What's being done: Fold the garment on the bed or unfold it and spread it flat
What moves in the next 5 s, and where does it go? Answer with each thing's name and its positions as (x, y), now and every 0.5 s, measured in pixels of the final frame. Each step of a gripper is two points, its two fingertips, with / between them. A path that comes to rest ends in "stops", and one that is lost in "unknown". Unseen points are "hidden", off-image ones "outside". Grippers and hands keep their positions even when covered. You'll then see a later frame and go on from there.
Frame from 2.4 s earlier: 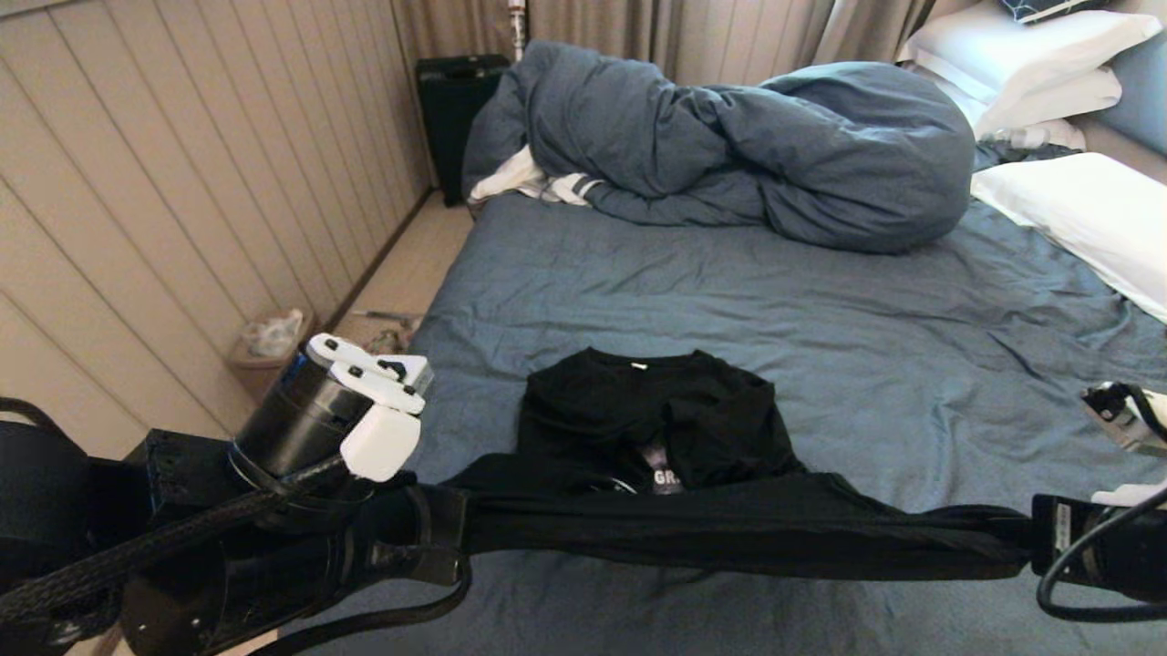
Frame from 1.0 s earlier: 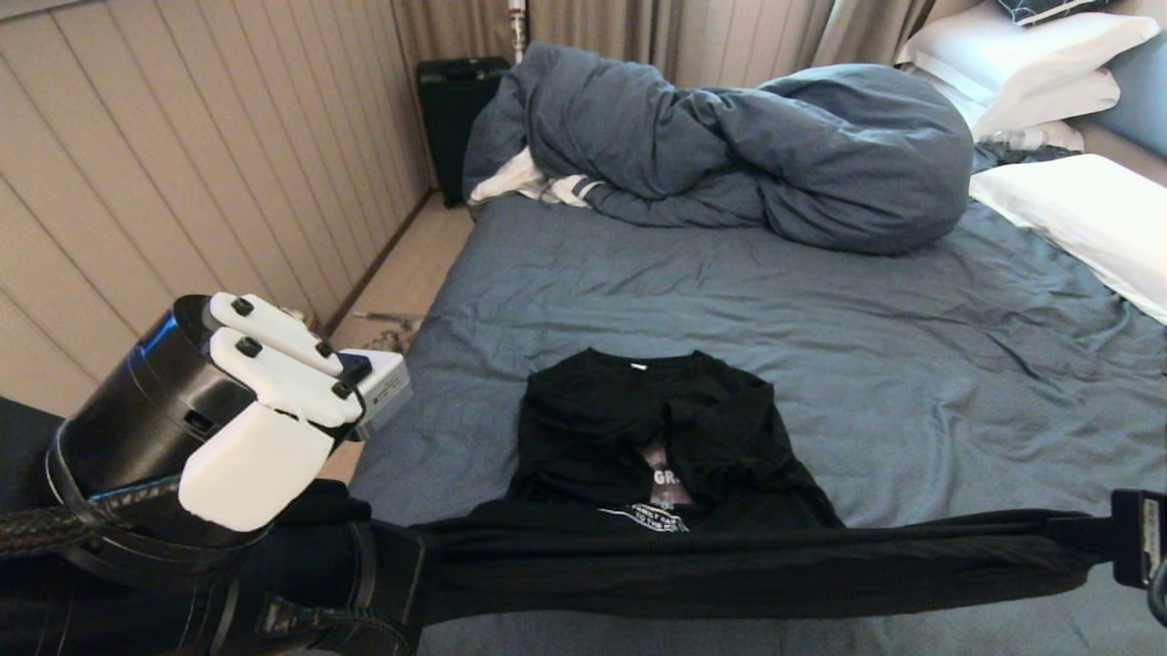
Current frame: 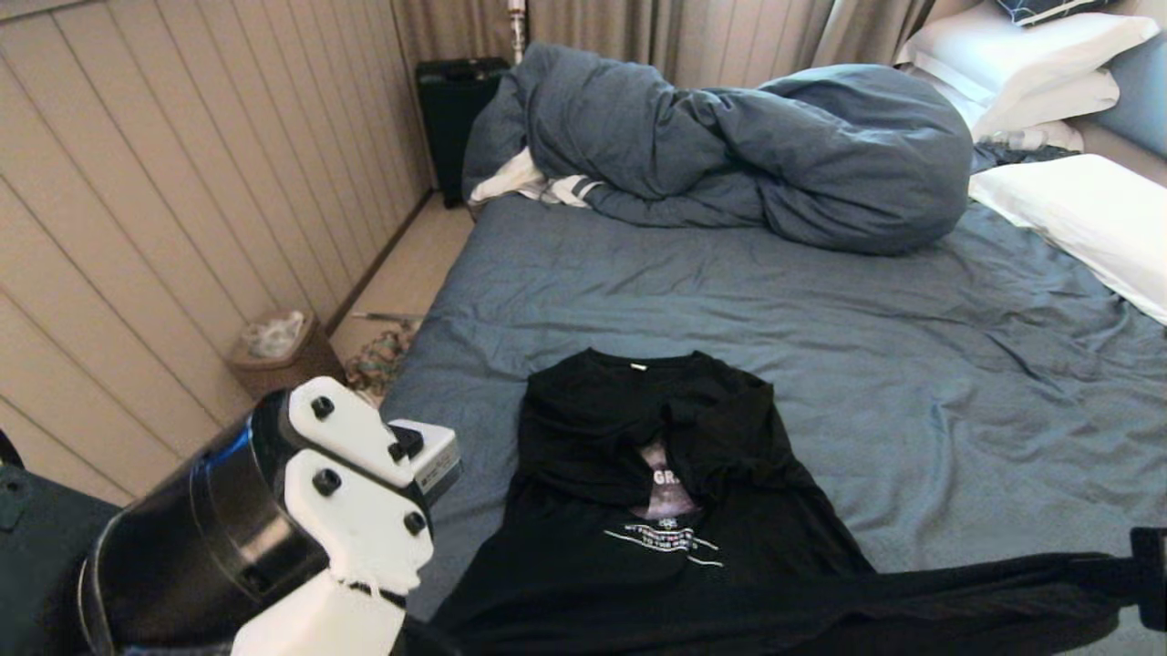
black long-sleeve shirt: (686, 534) (699, 464) (675, 406) (671, 406) (671, 426) (676, 458) (685, 516) (669, 540) (659, 542) (676, 518) (681, 476)
robot's left gripper: (458, 642)/(460, 643) (471, 360)/(472, 360) (489, 288)/(490, 288) (500, 300)/(501, 300) (463, 329)/(464, 329) (443, 467)/(445, 467) (422, 532)/(424, 532) (401, 609)/(403, 610) outside (440, 555)/(442, 556) (458, 370)/(459, 370)
robot's right gripper: (1066, 567)/(1070, 567) (959, 393)/(962, 393) (887, 308)/(890, 309) (852, 303)/(855, 304) (881, 344)/(884, 344) (966, 449)/(969, 450) (1051, 567)/(1055, 567) (1084, 602)/(1088, 602) outside (1011, 552)/(1014, 552) (907, 400)/(910, 400)

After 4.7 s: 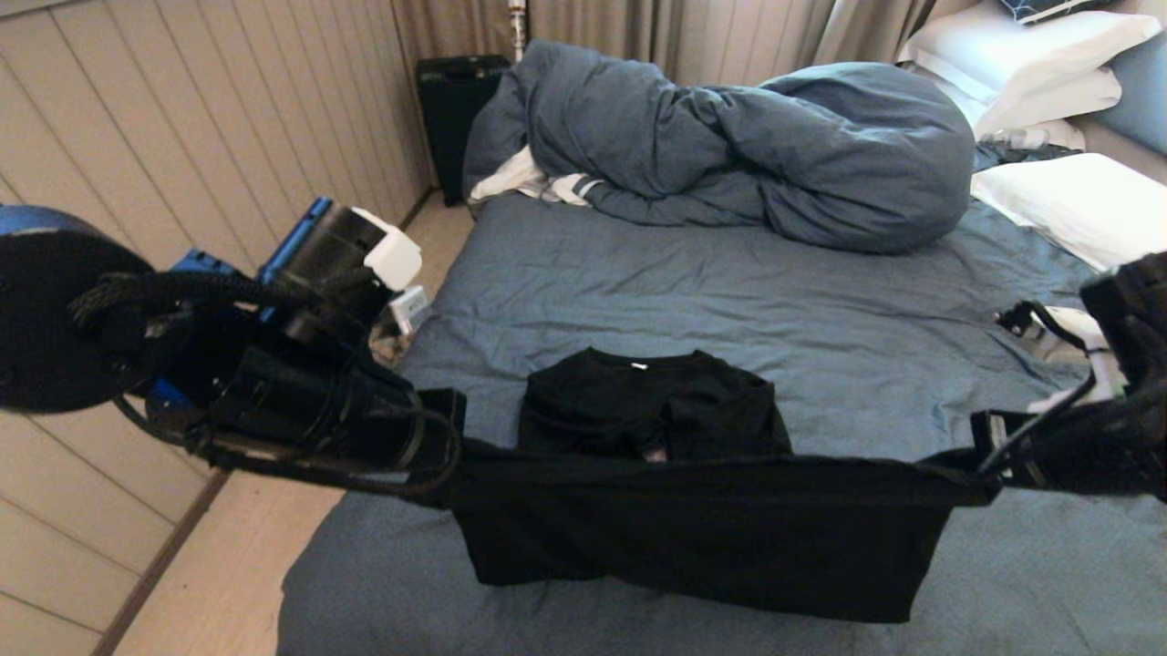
black long-sleeve shirt: (693, 497) (671, 456) (667, 446) (664, 440) (663, 448) stops
robot's left gripper: (452, 451)/(453, 451) (471, 353)/(472, 353) (500, 347)/(501, 347) (509, 329)/(510, 329) (491, 333)/(529, 328) (466, 353)/(511, 346) (475, 425)/(477, 425) (467, 455)/(511, 452) (464, 462)/(527, 468) (477, 466)/(546, 475) (469, 470)/(539, 483)
robot's right gripper: (953, 462)/(956, 462) (878, 375)/(881, 375) (841, 344)/(843, 345) (820, 344)/(822, 344) (793, 341)/(834, 347) (805, 357)/(850, 366) (853, 439)/(856, 439) (824, 467)/(874, 475) (804, 477)/(874, 487) (790, 489)/(867, 499) (784, 491)/(863, 501)

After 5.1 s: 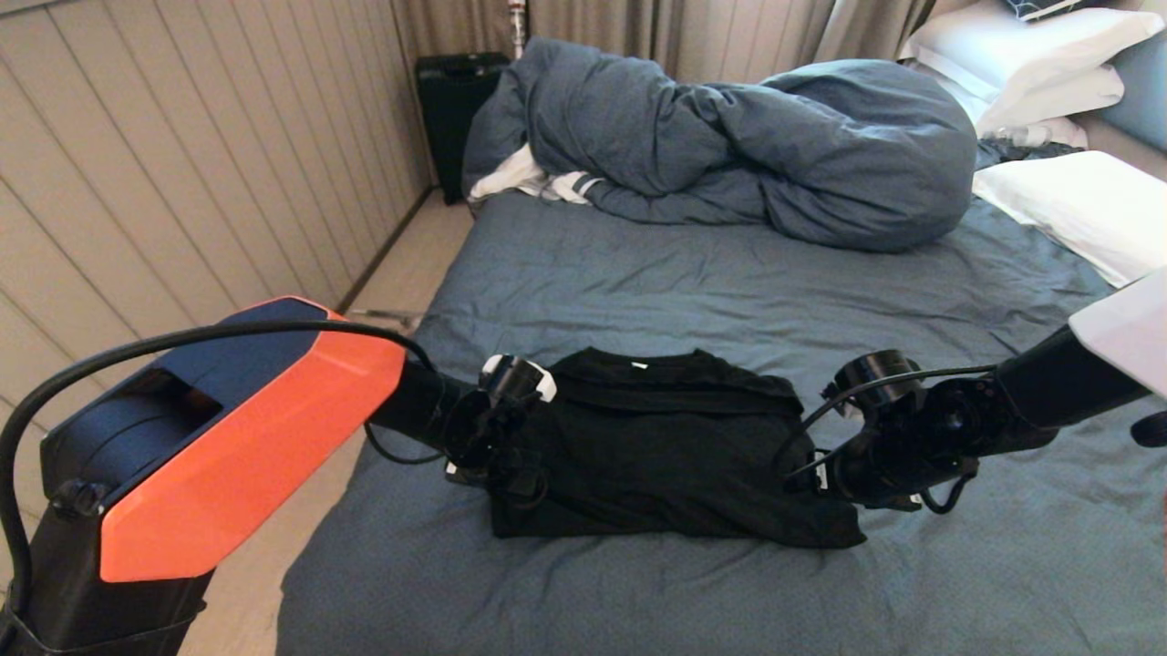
black long-sleeve shirt: (662, 454) (662, 452) (662, 450) (662, 450) (662, 451) (664, 463) (672, 487) (672, 503) (672, 517) (671, 530) (671, 530)
robot's left gripper: (470, 470)/(539, 484) (486, 477)/(526, 485) (507, 482)/(509, 483) (508, 480)/(510, 481) (509, 482)/(511, 482) (514, 503)/(515, 503) (497, 524)/(499, 524) (483, 541)/(485, 541) (481, 559)/(495, 565) (462, 522)/(522, 542) (498, 442)/(499, 442)
robot's right gripper: (784, 491)/(863, 501) (783, 492)/(863, 503) (780, 495)/(860, 505) (770, 500)/(847, 509) (785, 512)/(819, 516) (815, 532)/(819, 532) (837, 550)/(840, 550) (856, 564)/(860, 564) (853, 582)/(874, 583) (827, 559)/(890, 562) (834, 462)/(859, 464)

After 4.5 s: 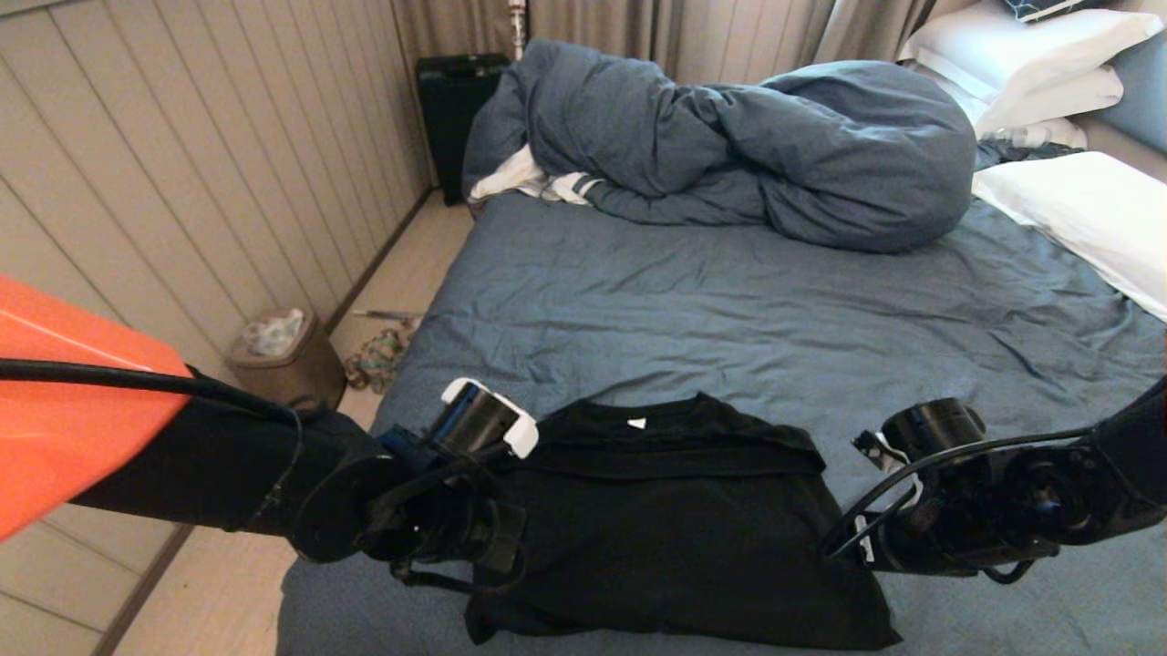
robot's left gripper: (461, 516)/(522, 535) (502, 437)/(503, 437) (554, 432)/(556, 432) (583, 500)/(584, 501) (595, 503)/(596, 503) (575, 464)/(576, 464) (573, 461)/(574, 461) (569, 414)/(570, 414) (559, 414)/(560, 414) (584, 471)/(586, 471) (586, 468)/(588, 468)
robot's right gripper: (826, 555)/(891, 558) (835, 457)/(848, 458) (747, 443)/(749, 442) (723, 469)/(725, 469) (721, 469)/(723, 469) (732, 453)/(734, 453) (740, 428)/(742, 428) (746, 432)/(748, 432) (735, 449)/(737, 449) (703, 476)/(705, 475) (689, 477)/(691, 477)

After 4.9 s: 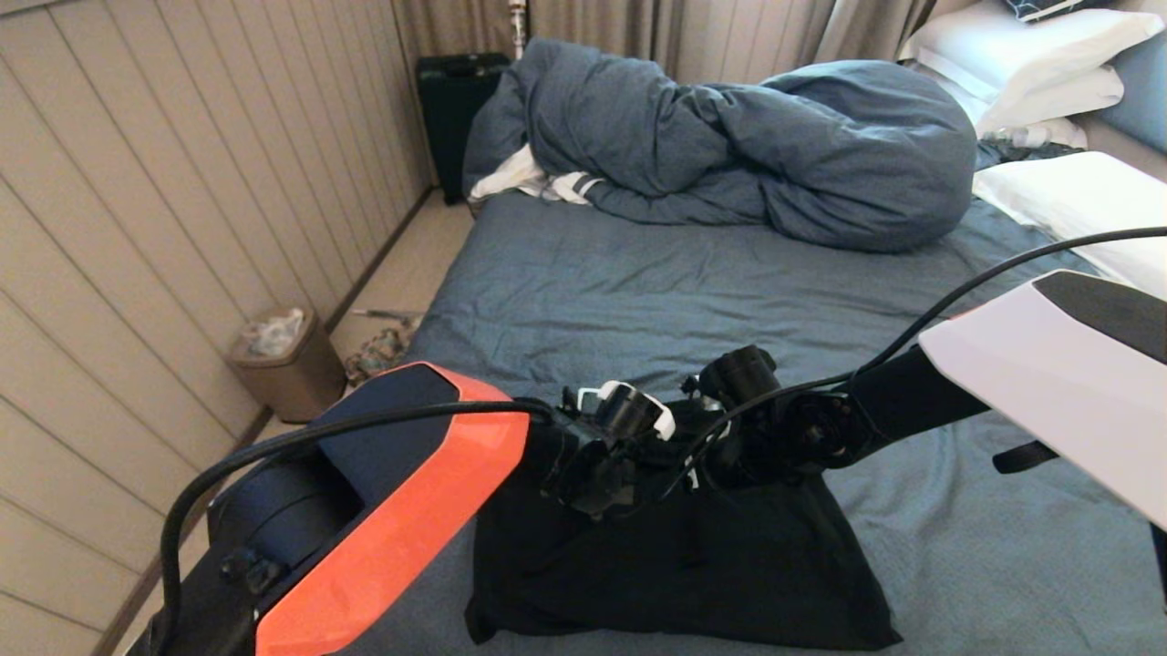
robot's left gripper: (587, 474)/(588, 474) (588, 433)/(588, 433) (581, 423)/(582, 423) (580, 409)/(582, 409) (580, 405)/(581, 405) (580, 407)/(581, 407) (572, 415)/(573, 415) (584, 447)/(585, 447) stops
robot's right gripper: (690, 478)/(692, 477) (689, 476)/(691, 476) (682, 473)/(684, 472) (684, 463)/(686, 462) (684, 426)/(686, 426) (683, 381)/(685, 381) (744, 401)/(746, 401) (803, 451)/(805, 451) (806, 480)/(808, 480) (789, 482)/(791, 482) (775, 457)/(777, 457)

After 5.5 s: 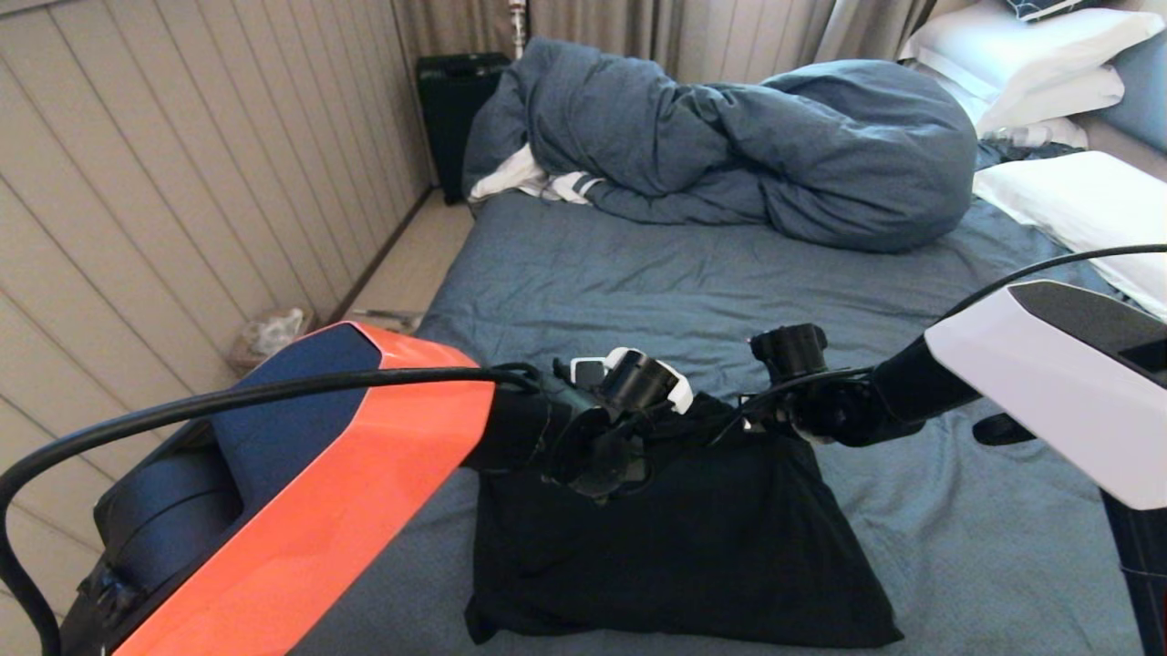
robot's left gripper: (593, 453)/(594, 453) (594, 453)/(595, 453) (611, 473)/(612, 473) (600, 468)/(601, 468) (594, 448)/(595, 448) (548, 410)/(549, 410) (519, 374)/(520, 374) (500, 336)/(501, 336) (472, 385)/(473, 384) (443, 440)/(444, 440) (446, 452)/(447, 452)
robot's right gripper: (764, 412)/(766, 412) (761, 392)/(763, 392) (779, 380)/(781, 380) (804, 378)/(807, 378) (812, 379)/(814, 379) (813, 384)/(815, 384) (807, 383)/(810, 383) (802, 383)/(805, 384) (831, 437)/(833, 438) (863, 487)/(877, 489) (844, 512)/(898, 513)

